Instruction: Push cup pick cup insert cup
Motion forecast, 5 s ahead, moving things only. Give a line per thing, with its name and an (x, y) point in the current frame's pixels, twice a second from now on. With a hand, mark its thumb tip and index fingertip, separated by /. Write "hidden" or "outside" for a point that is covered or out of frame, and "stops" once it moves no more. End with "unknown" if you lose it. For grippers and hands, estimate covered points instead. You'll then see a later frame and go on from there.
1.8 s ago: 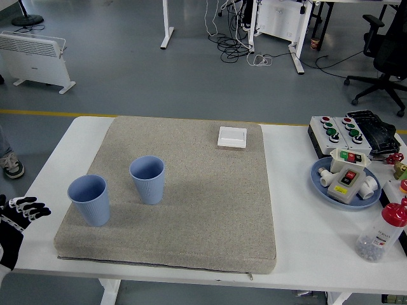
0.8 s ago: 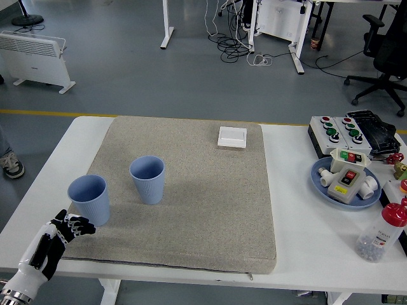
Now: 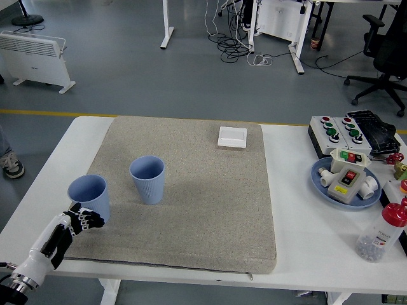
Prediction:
blue ribbed cup: (90, 200) (90, 199) (91, 198) (92, 193) (93, 188) (94, 182) (95, 179) (96, 175) (97, 171) (98, 167) (100, 164)
black and white robot hand: (78, 203)/(99, 215) (81, 203)/(100, 215) (85, 204)/(104, 216) (90, 199)/(107, 211) (93, 194)/(109, 207) (95, 188)/(109, 201) (95, 185)/(109, 198) (95, 181)/(107, 194) (99, 176)/(111, 189) (101, 171)/(113, 185) (103, 167)/(113, 181)

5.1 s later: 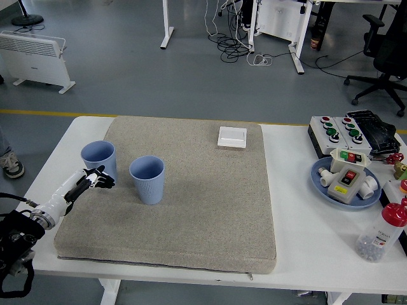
blue ribbed cup: (148, 179) (148, 179) (148, 179) (148, 179) (148, 179) (148, 179) (148, 179) (148, 179) (148, 179) (149, 182) (149, 170)
black and white robot hand: (103, 166)/(113, 180) (104, 163)/(114, 177) (94, 166)/(105, 178) (77, 148)/(92, 161) (84, 105)/(100, 112) (129, 126)/(128, 99) (149, 167)/(152, 129) (155, 187)/(162, 146) (154, 196)/(168, 154) (152, 193)/(166, 163) (152, 177)/(164, 150)

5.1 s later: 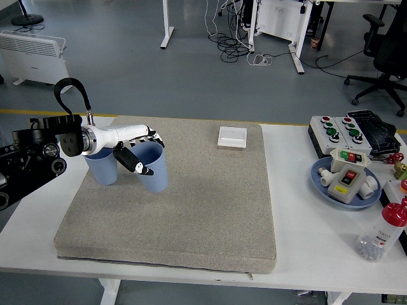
blue ribbed cup: (149, 166) (98, 95) (80, 98) (85, 115) (90, 124) (91, 131) (91, 137) (95, 146) (99, 156) stops
black and white robot hand: (153, 173)/(163, 146) (103, 102)/(106, 71) (86, 105)/(86, 75) (92, 119)/(93, 91) (96, 128)/(98, 101) (96, 135)/(99, 109) (97, 141)/(100, 115) (100, 142)/(101, 113) (105, 128)/(98, 93) (76, 83)/(68, 59) (29, 43)/(29, 38)

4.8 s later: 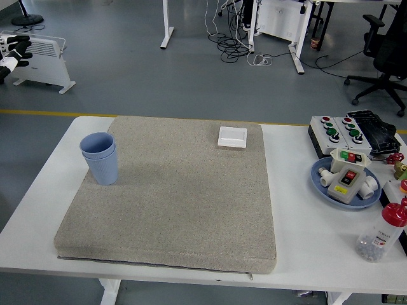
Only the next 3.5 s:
black and white robot hand: (29, 43)/(29, 38) outside outside outside outside outside (4, 150)/(0, 141) (6, 150)/(0, 140)

